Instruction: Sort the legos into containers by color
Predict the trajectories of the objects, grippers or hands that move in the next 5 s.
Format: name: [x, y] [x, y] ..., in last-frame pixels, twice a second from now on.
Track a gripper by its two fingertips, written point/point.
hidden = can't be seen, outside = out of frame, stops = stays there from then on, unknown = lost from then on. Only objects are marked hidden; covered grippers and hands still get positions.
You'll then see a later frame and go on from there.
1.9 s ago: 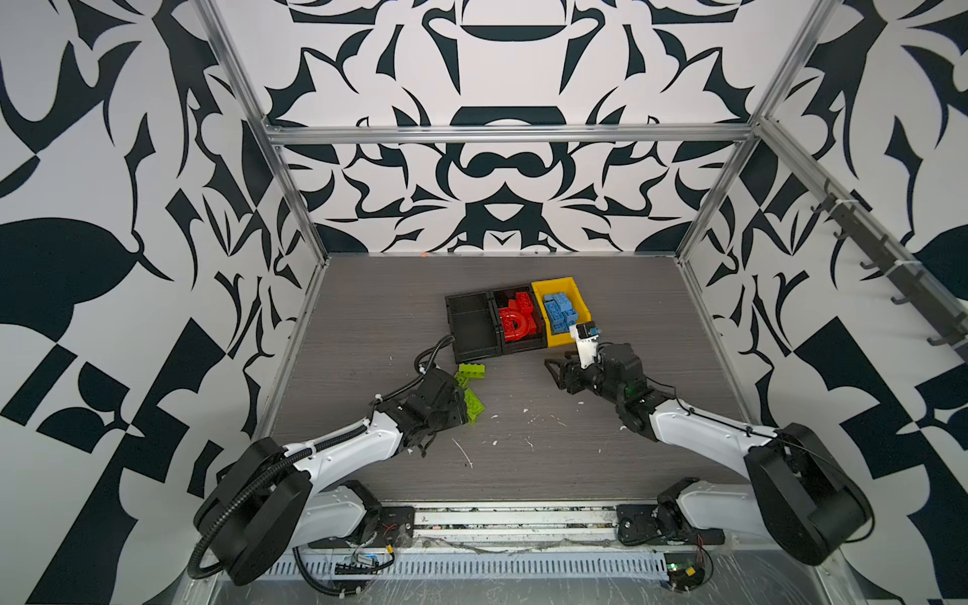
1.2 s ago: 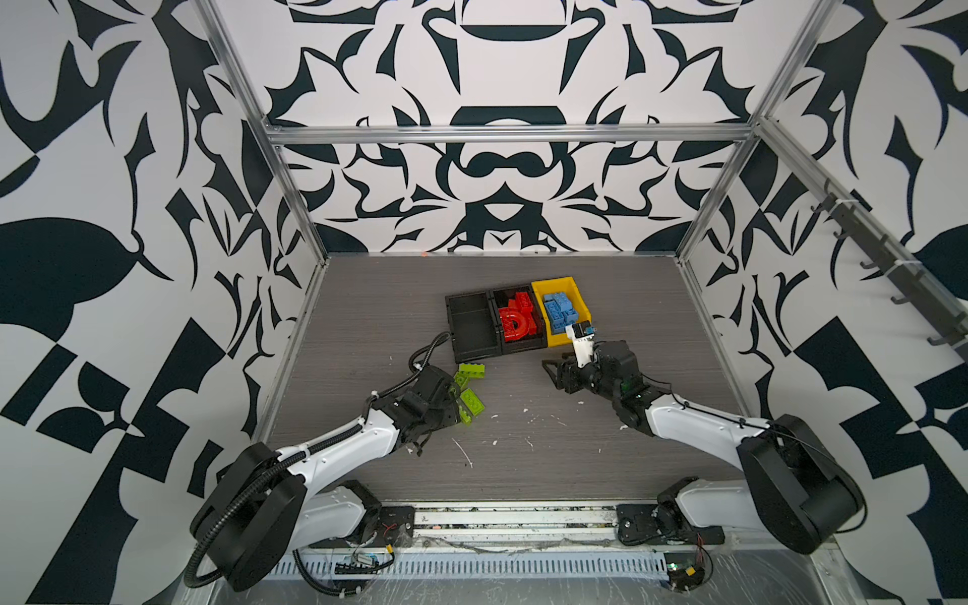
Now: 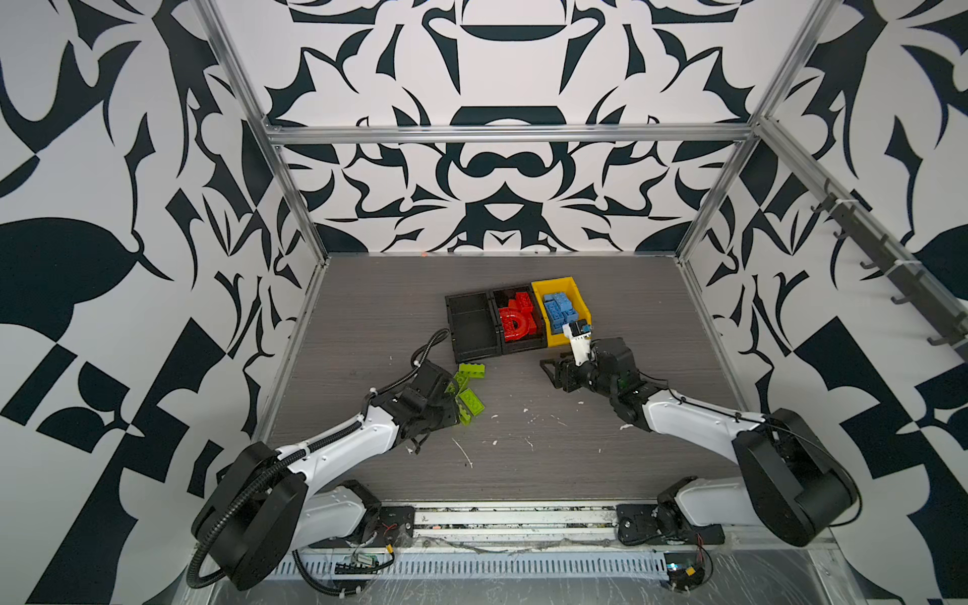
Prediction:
green lego brick: hidden hidden [437, 392] hidden hidden hidden hidden [478, 330] stops
robot's left gripper: [439, 415]/[458, 410] [426, 421]/[446, 414] [426, 420]/[447, 414] [435, 414]/[448, 412] [436, 409]/[446, 408] [462, 342]/[472, 342] [472, 312]/[481, 312] [471, 308]/[485, 309] [459, 361]/[477, 361] [460, 420]/[484, 419] [454, 427]/[480, 424]

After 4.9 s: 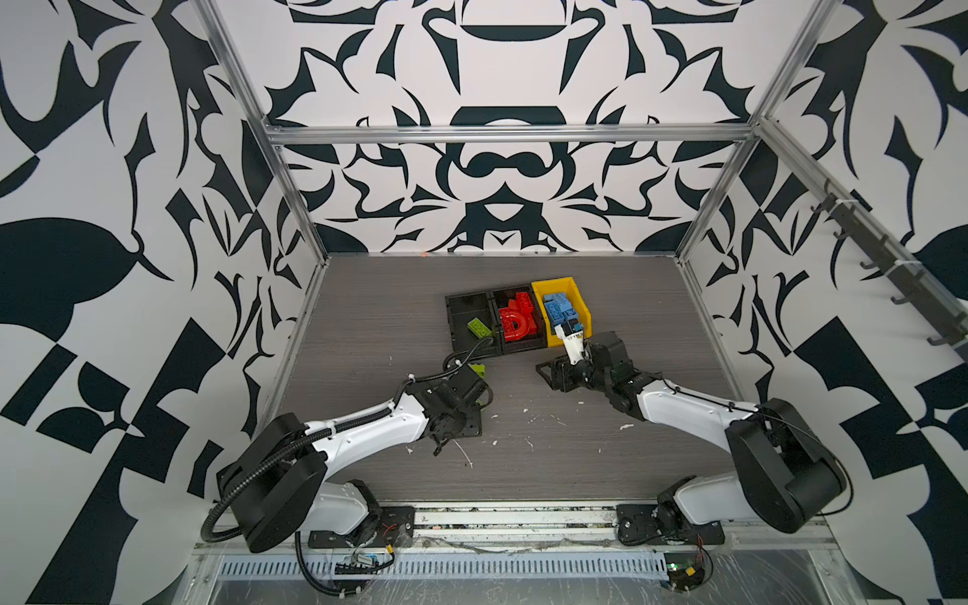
green lego brick: hidden hidden hidden [460, 416] [454, 419] hidden hidden hidden [470, 332] stops
robot's left gripper: [453, 426]/[478, 424] [451, 420]/[475, 417] [446, 415]/[469, 413] [448, 412]/[468, 410] [448, 414]/[463, 414] [454, 378]/[469, 378] [467, 327]/[480, 328] [468, 319]/[481, 320] [465, 315]/[484, 316] [441, 363]/[462, 367] [443, 385]/[464, 393]

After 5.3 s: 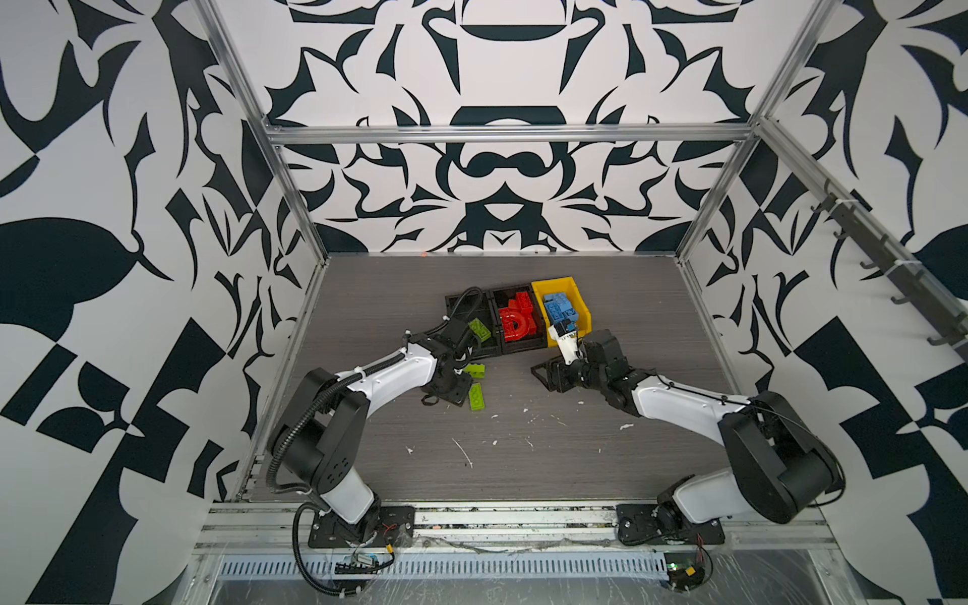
robot's left gripper: [442, 388]/[463, 397] [444, 387]/[464, 397] [450, 387]/[464, 394] [449, 383]/[461, 388] [455, 353]/[469, 358] [467, 325]/[480, 329] [463, 326]/[478, 330] [459, 314]/[482, 319] [451, 362]/[478, 367] [456, 397]/[488, 400] [461, 399]/[492, 401]

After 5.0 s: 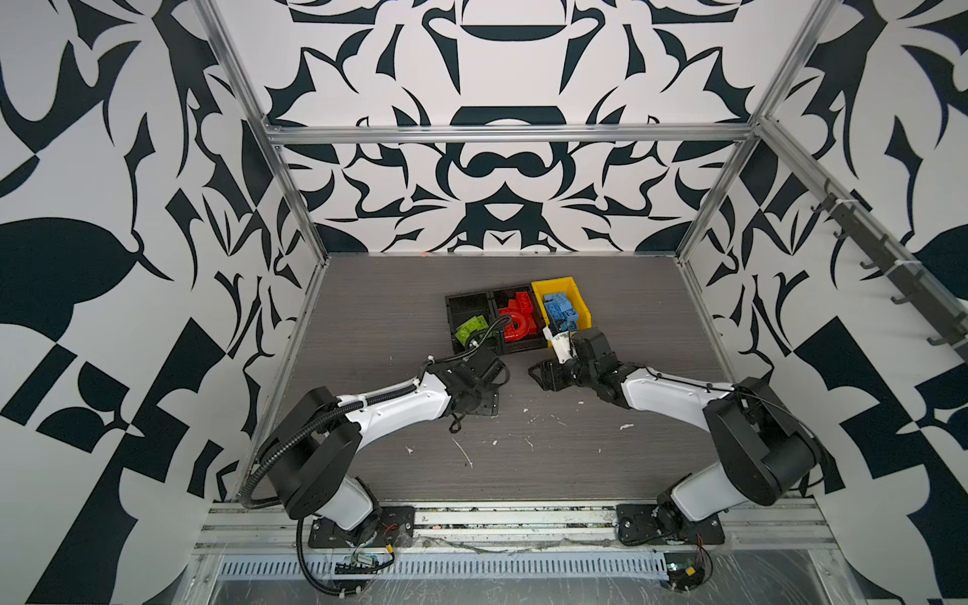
green lego brick: hidden [475, 396] hidden hidden hidden hidden hidden [475, 327] stops
robot's left gripper: [461, 399]/[492, 401] [461, 396]/[486, 397] [466, 394]/[489, 396] [468, 396]/[484, 397] [467, 396]/[480, 398] [478, 336]/[492, 338] [474, 310]/[486, 312] [466, 304]/[490, 309] [415, 328]/[450, 329] [394, 353]/[433, 352] [394, 364]/[433, 360]
robot's right gripper: [529, 372]/[548, 366] [534, 375]/[553, 368] [534, 373]/[554, 365] [534, 374]/[554, 366] [534, 375]/[554, 366] [534, 376]/[554, 367] [534, 377]/[554, 368] [519, 386]/[539, 372] [481, 395]/[497, 376] [471, 384]/[487, 365] [464, 377]/[479, 360]

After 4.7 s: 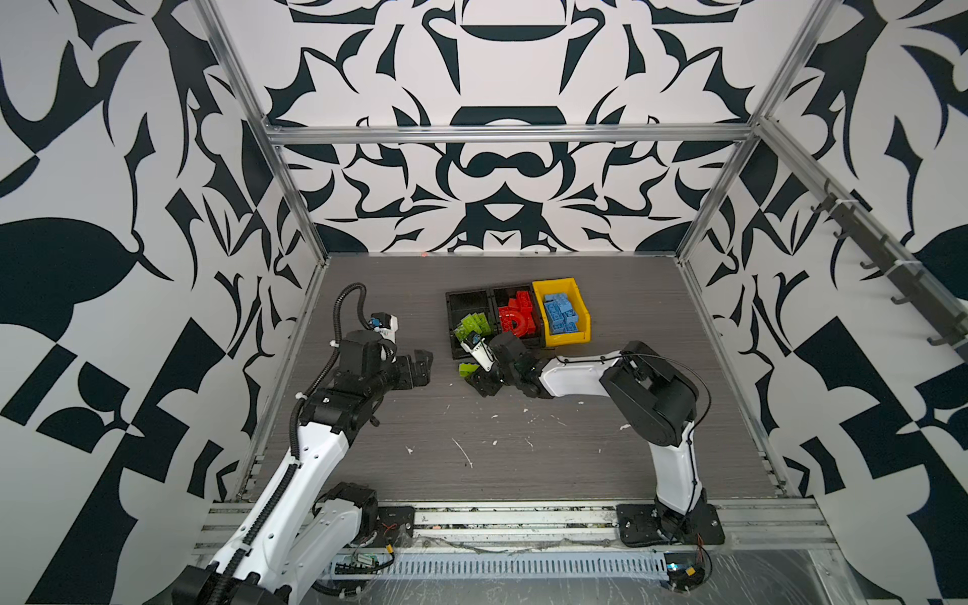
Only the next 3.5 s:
green lego brick: [470, 369] [469, 368] [468, 366] hidden hidden hidden [484, 319] [484, 319]
robot's left gripper: [393, 358]/[432, 356] [395, 366]/[433, 362] [394, 368]/[432, 363] [388, 368]/[427, 363] [371, 367]/[412, 361] [360, 353]/[402, 347] [352, 355]/[392, 349] [361, 339]/[400, 336]
robot's right gripper: [467, 380]/[483, 361] [464, 376]/[476, 362] [465, 376]/[470, 370] [463, 354]/[469, 348] [474, 317]/[481, 313] [472, 311]/[489, 302] [588, 324]/[623, 321] [619, 360]/[658, 362]

